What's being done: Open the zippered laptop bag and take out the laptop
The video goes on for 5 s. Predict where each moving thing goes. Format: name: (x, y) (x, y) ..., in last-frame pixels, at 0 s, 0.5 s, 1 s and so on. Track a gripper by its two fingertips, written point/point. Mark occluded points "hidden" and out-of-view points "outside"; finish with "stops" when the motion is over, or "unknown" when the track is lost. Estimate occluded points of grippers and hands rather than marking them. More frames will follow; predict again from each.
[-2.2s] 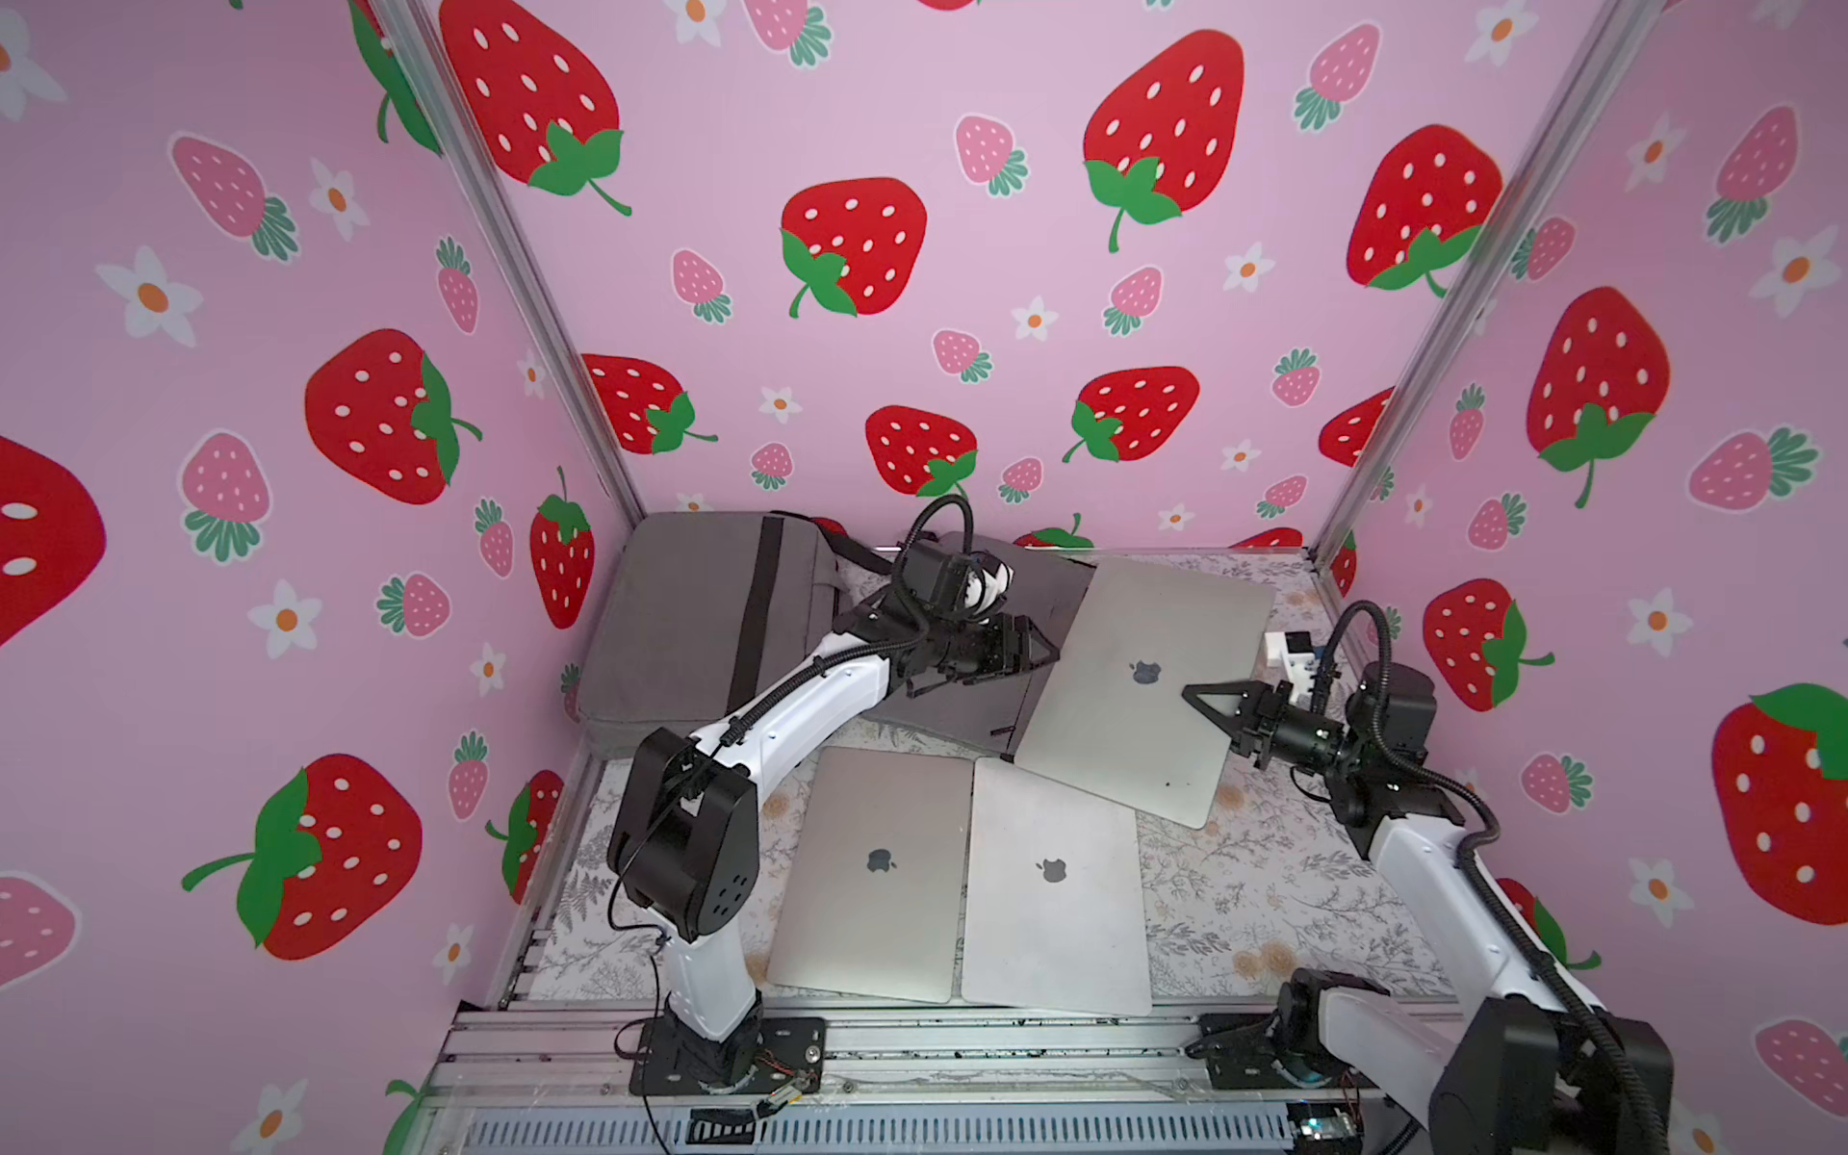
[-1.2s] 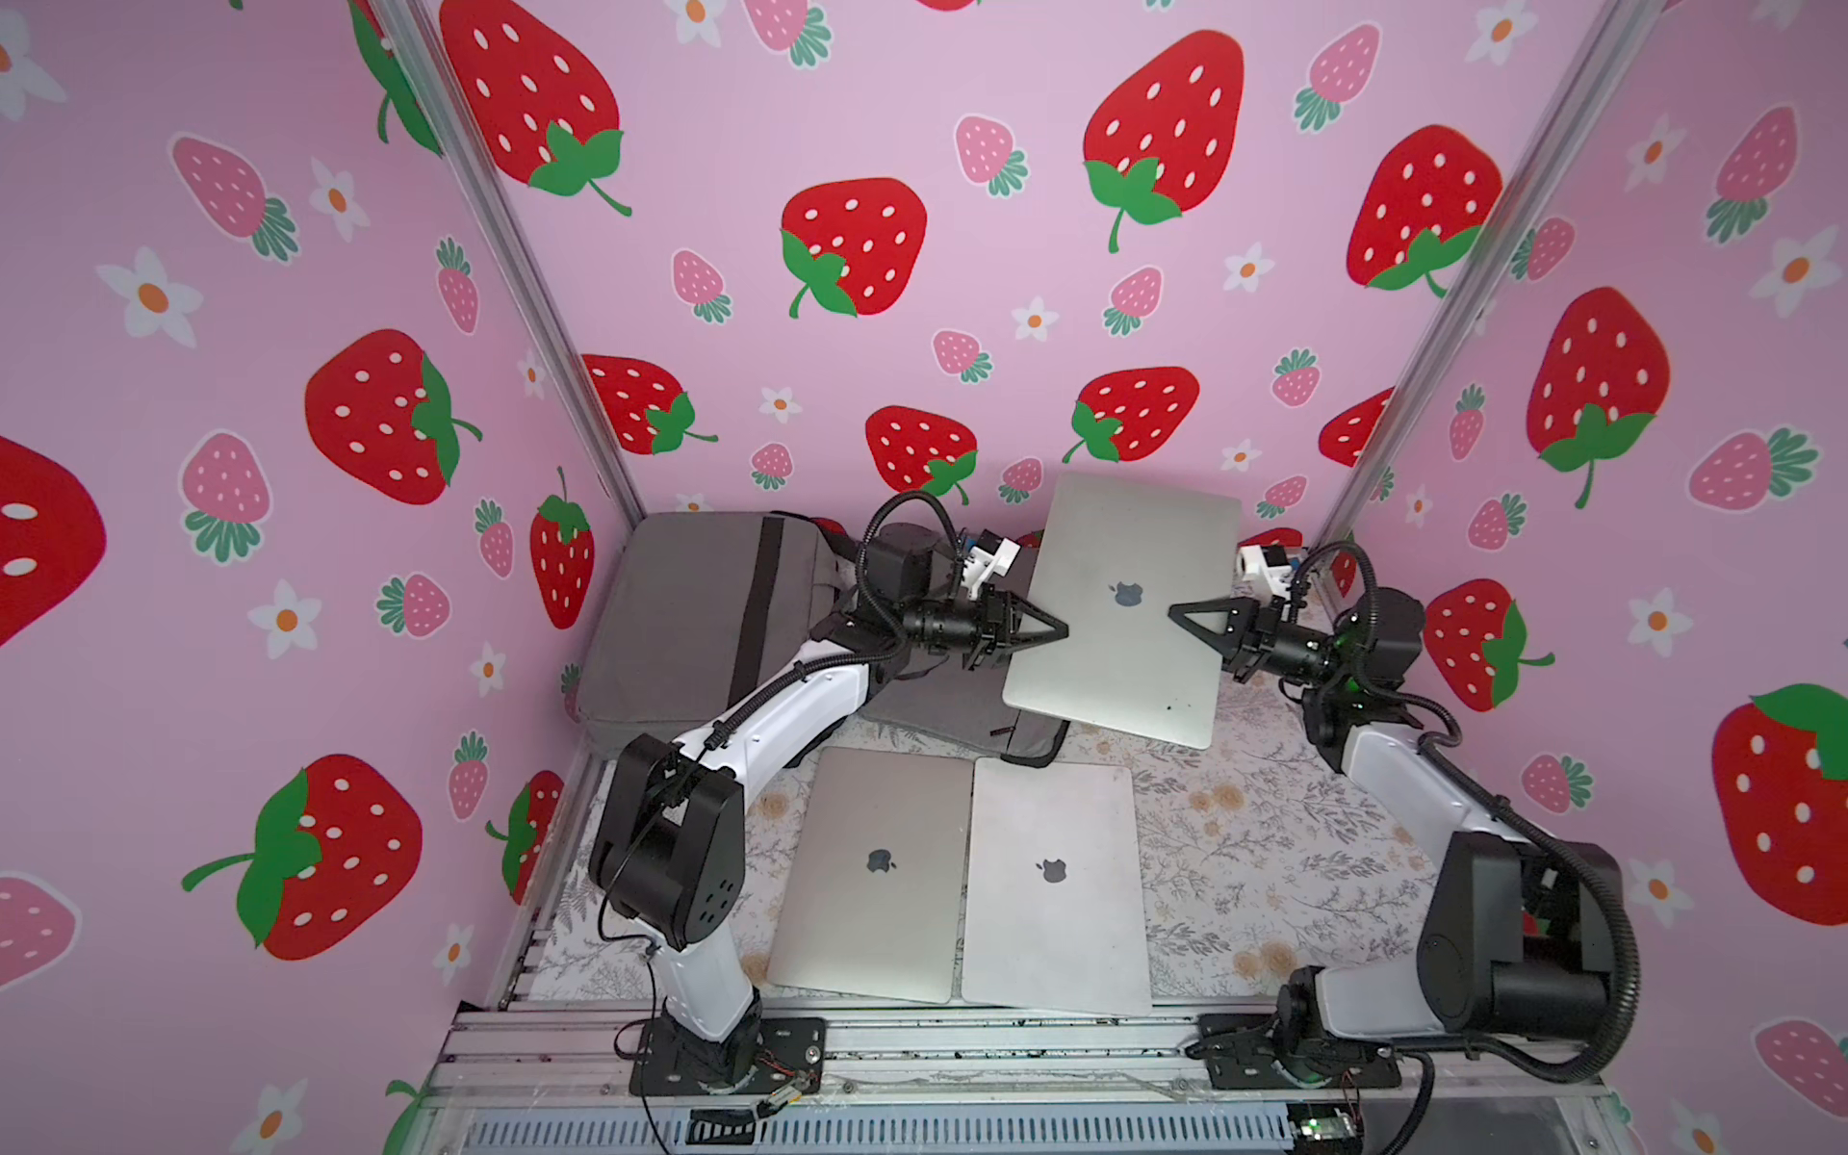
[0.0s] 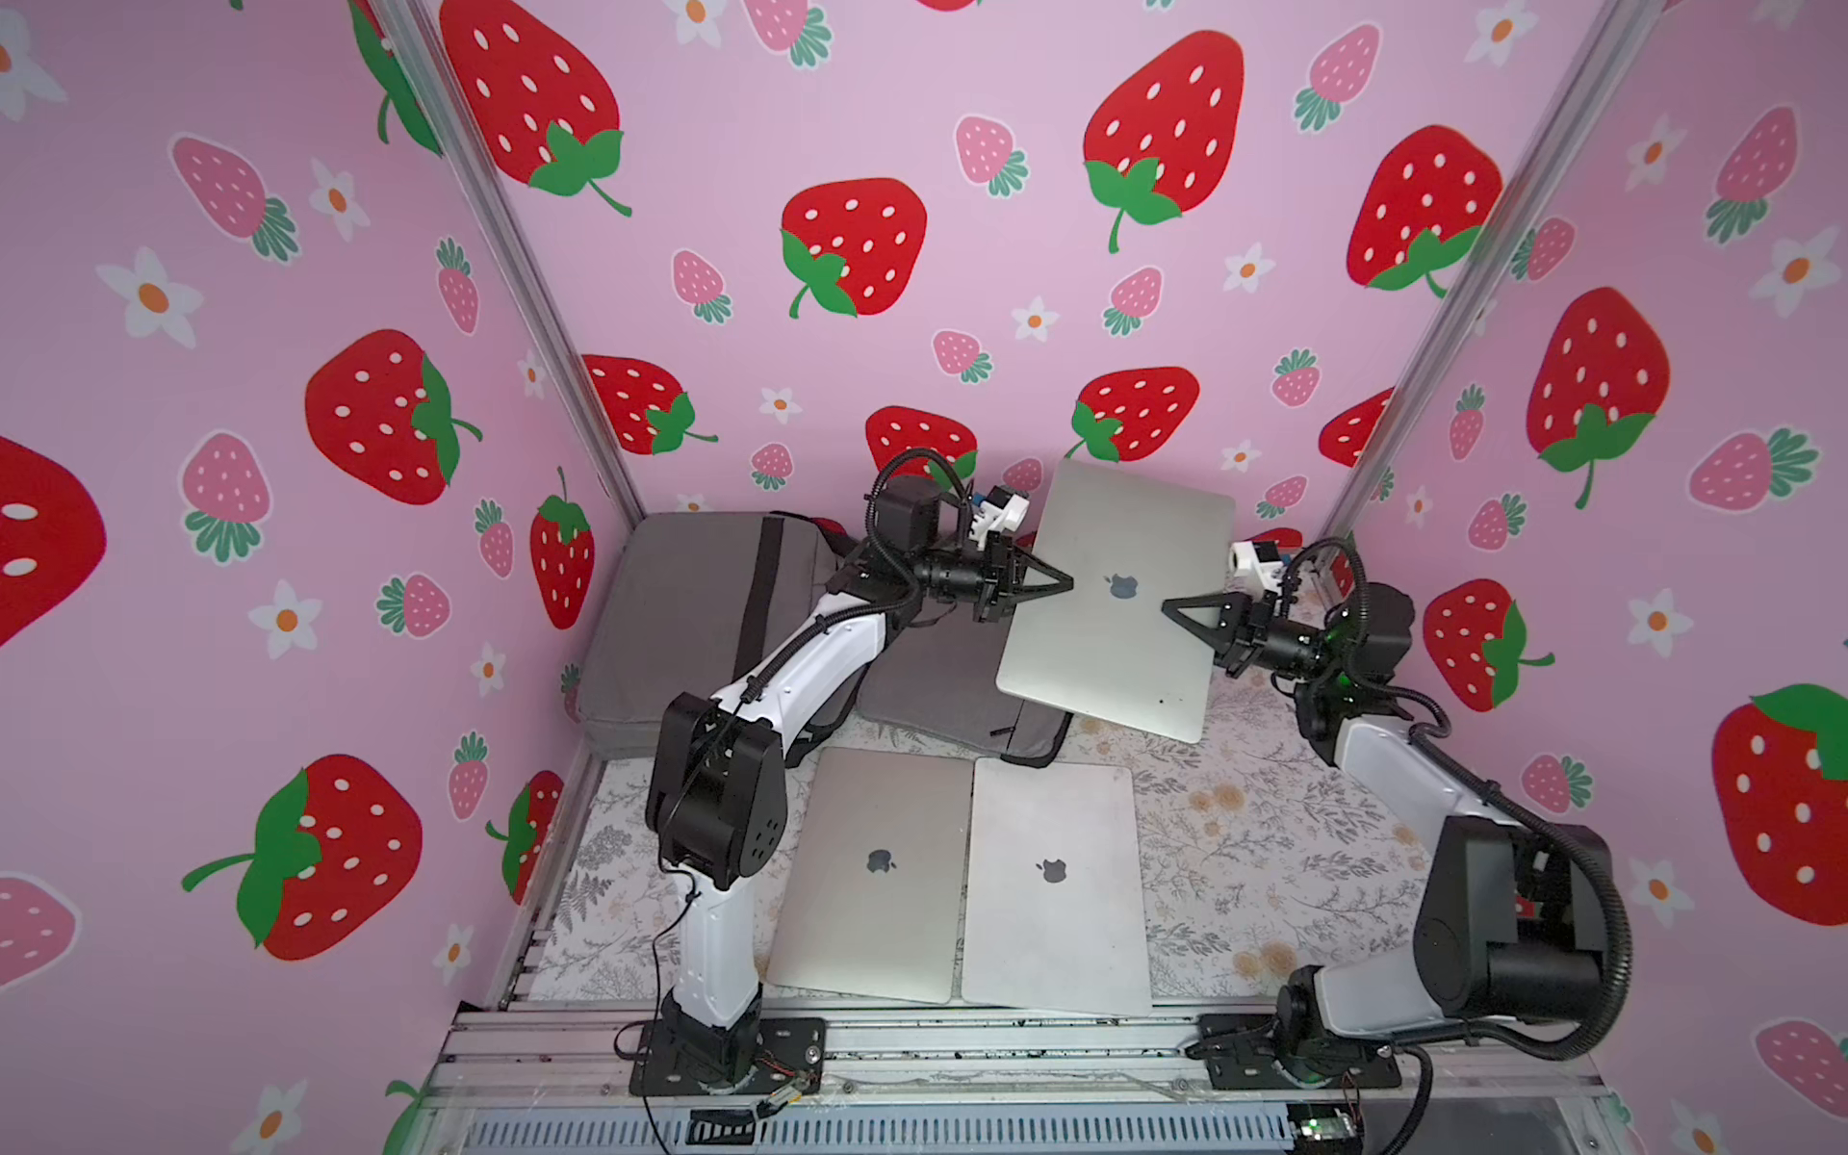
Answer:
silver laptop: (1117, 598) (1109, 615) (1097, 678) (1130, 781) (1191, 838) (1239, 855) (1236, 863) stops
robot's left gripper: (1070, 590)/(1072, 586) (1064, 603)/(1066, 599) (1054, 673)/(1057, 669) (1086, 776)/(1091, 773) (1154, 835)/(1159, 832) (1199, 858)/(1204, 855) (1192, 873)/(1204, 865) (1170, 886)/(1192, 874) (1160, 881)/(1177, 874) (1179, 876)/(1191, 871) (1156, 866)/(1177, 859)
robot's right gripper: (1162, 609)/(1160, 614) (1160, 623)/(1156, 640) (1172, 654)/(1185, 687) (1205, 703)/(1248, 736) (1208, 724)/(1250, 757) (1202, 735)/(1242, 768) (1197, 738)/(1236, 772) stops

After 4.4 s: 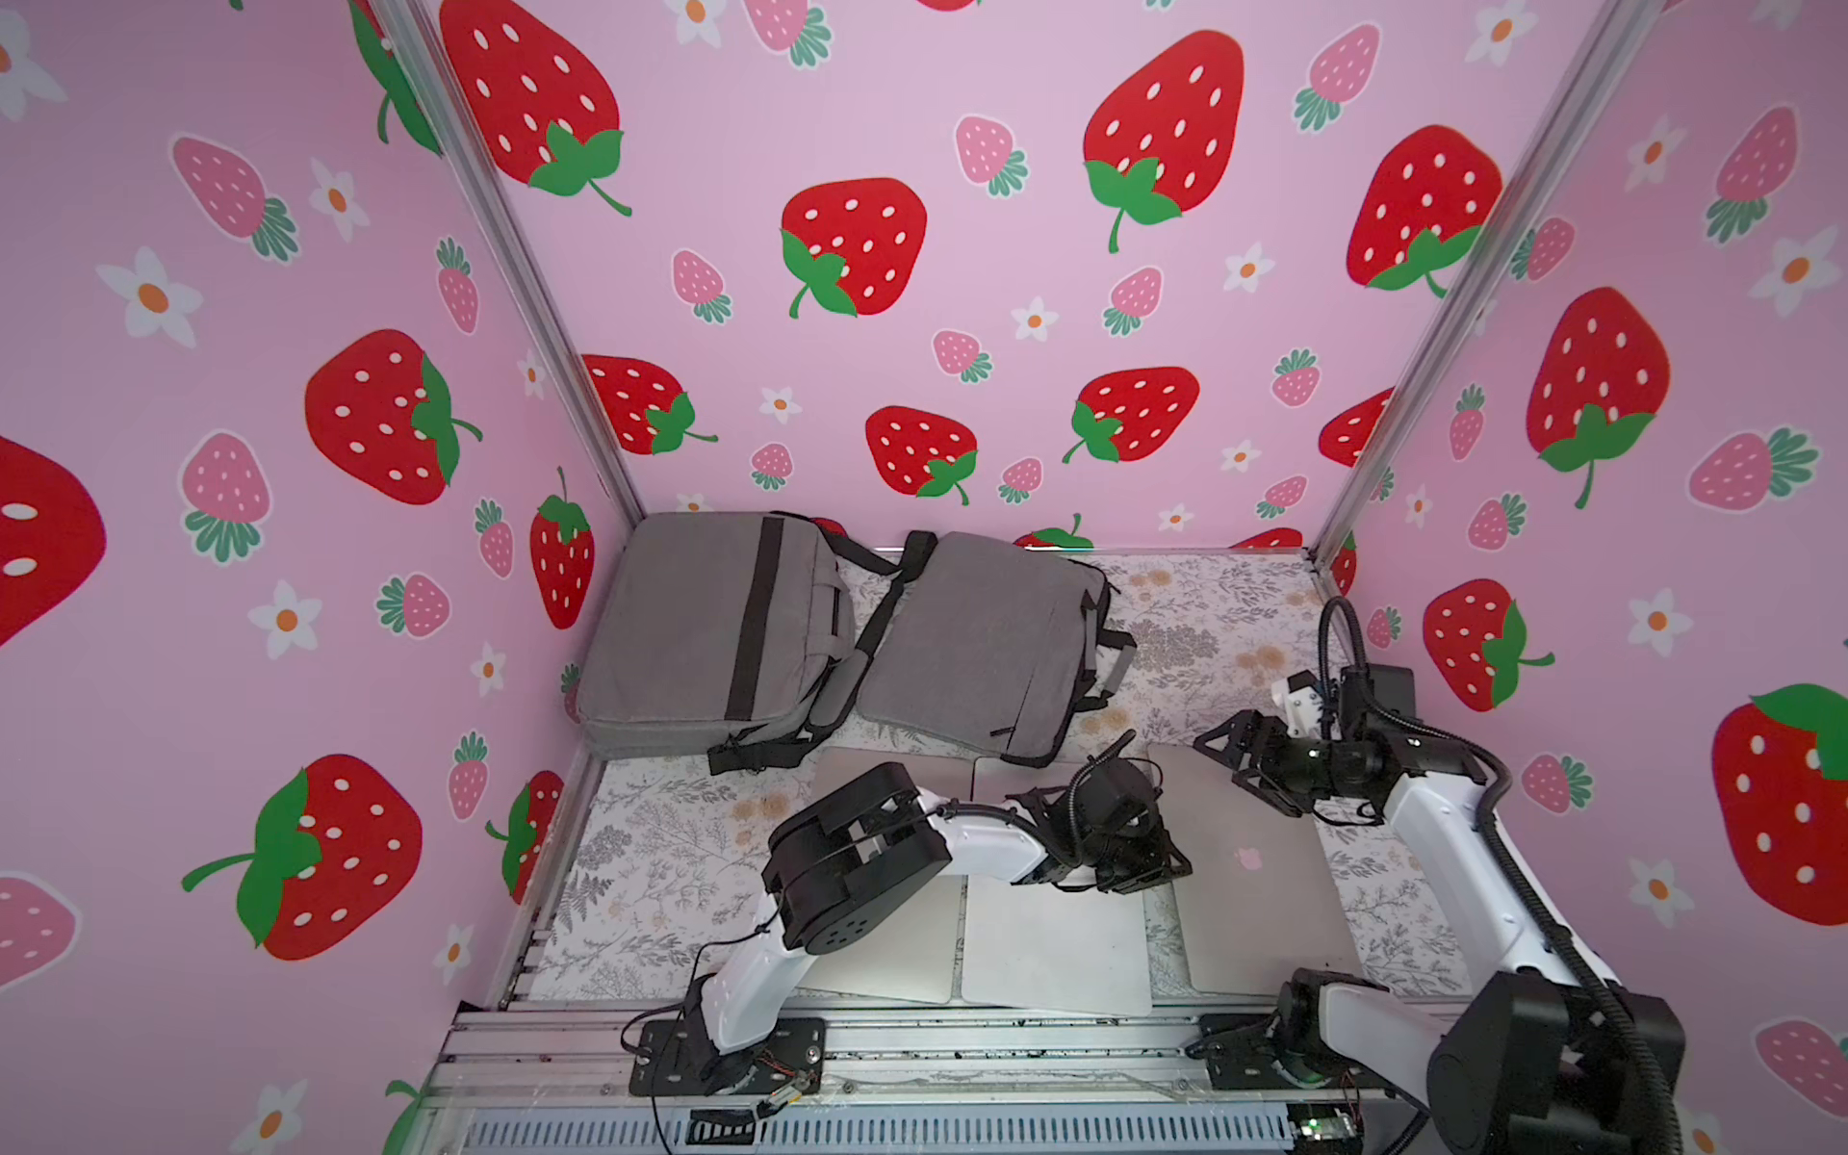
gray zippered laptop bag: (982, 641) (982, 641) (982, 641) (982, 641) (982, 641) (982, 641) (979, 632) (971, 617) (886, 596) (806, 614) (804, 609)
robot's left gripper: (1179, 876)/(1190, 872) (1157, 877)/(1178, 869) (1080, 791)/(1109, 787) (900, 713)/(940, 705) (859, 701)/(896, 692) (858, 709)/(891, 701) (871, 702)/(874, 701) (862, 662)/(864, 662) (749, 667)/(751, 666) (686, 707)/(694, 701) (684, 701)/(710, 682)
robot's right gripper: (1198, 744)/(1235, 778) (1191, 747)/(1227, 781) (1159, 734)/(1193, 769) (1085, 702)/(1121, 731) (1052, 699)/(1085, 725) (1039, 692)/(1063, 713) (1047, 702)/(1054, 709) (1048, 676)/(1052, 679) (955, 631)/(958, 634) (896, 646)/(899, 648) (884, 631)/(887, 633)

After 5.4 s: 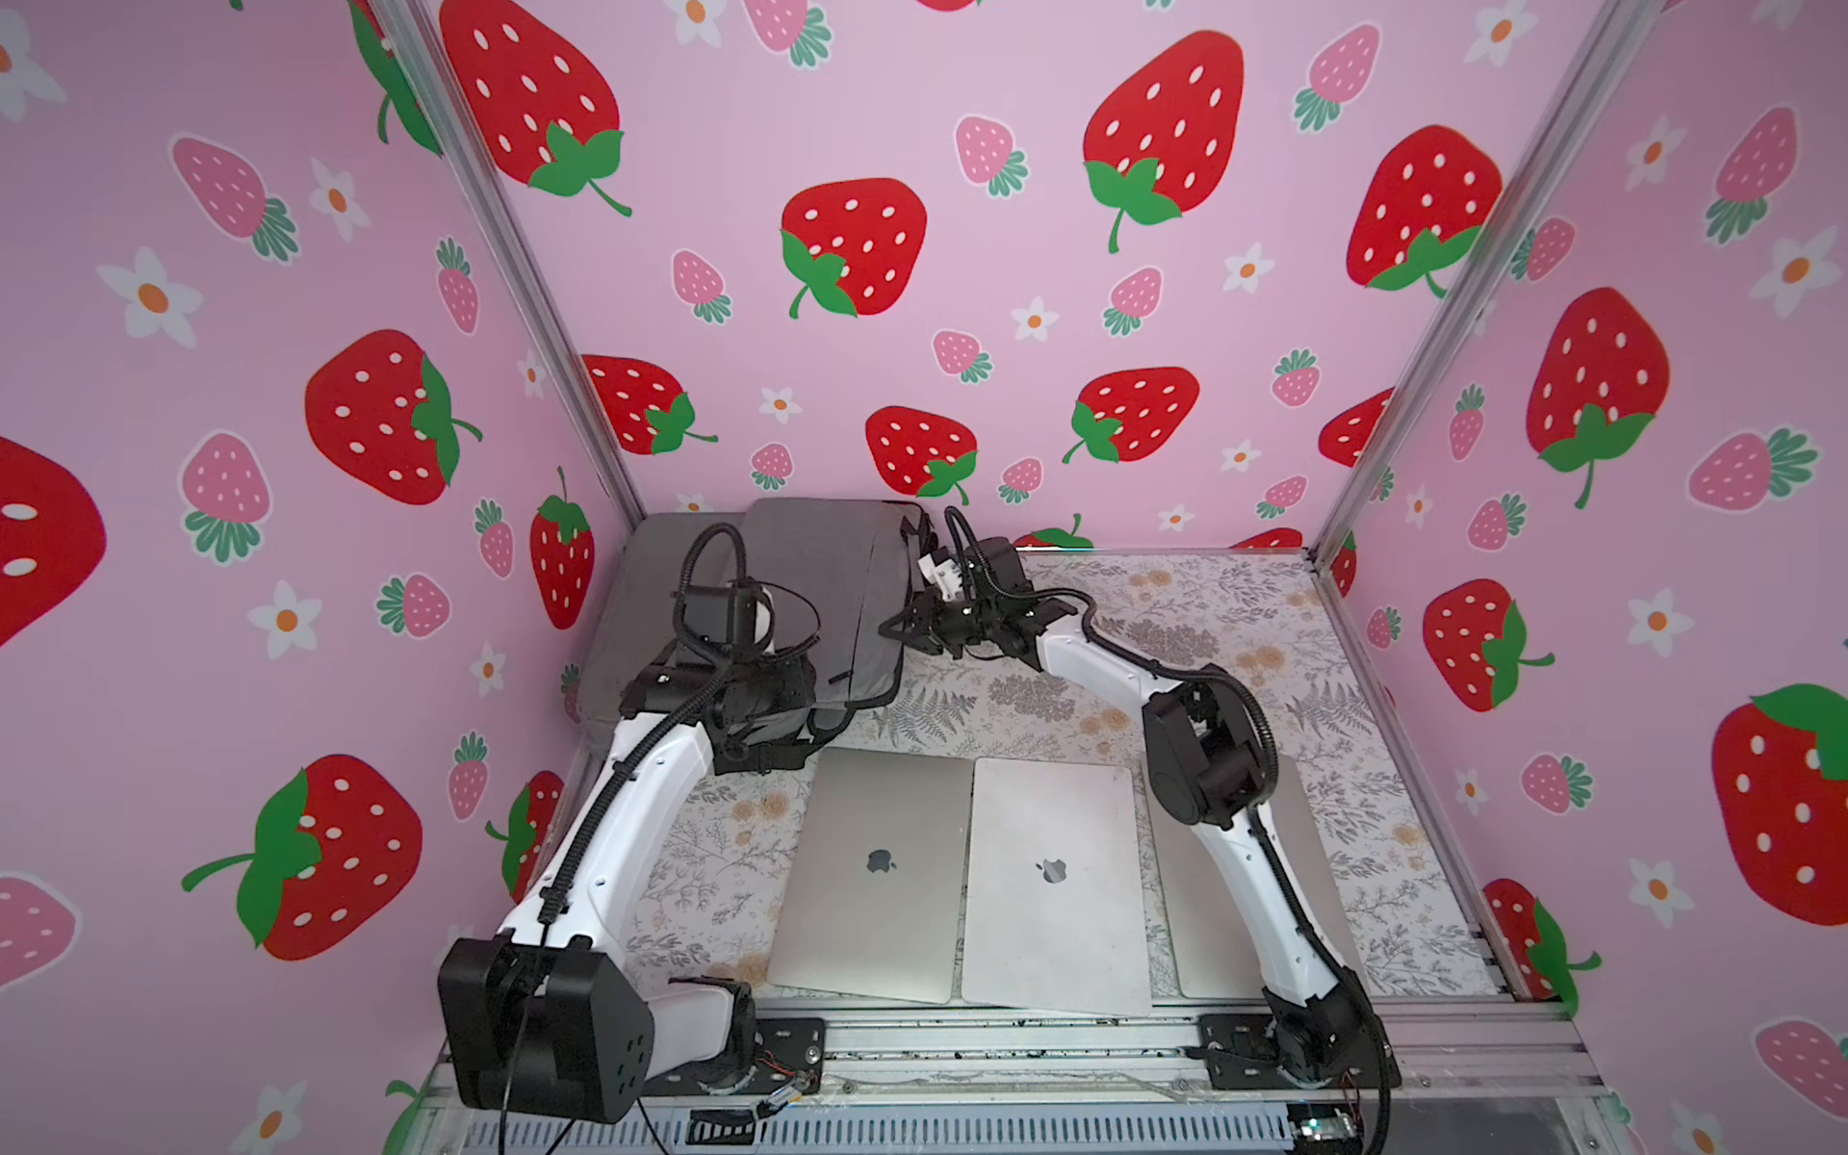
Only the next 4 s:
gray zippered laptop bag: (800, 606) (797, 606) (794, 606) (792, 606) (782, 609) (760, 607) (732, 605) (714, 602) (710, 601)
robot's left gripper: (775, 683)/(812, 675) (845, 698)/(890, 704) (847, 687)/(889, 698) (861, 681)/(867, 682) (851, 685)/(852, 686) (833, 693)/(835, 693) (790, 685)/(791, 685) (783, 681)/(786, 680) (753, 661)/(799, 648)
robot's right gripper: (879, 630)/(882, 633) (873, 632)/(877, 636) (870, 632)/(874, 636) (863, 633)/(869, 638) (857, 633)/(870, 646) (903, 628)/(922, 647) (956, 619)/(976, 638) (1033, 632)/(1058, 649) (1131, 661)/(1171, 677)

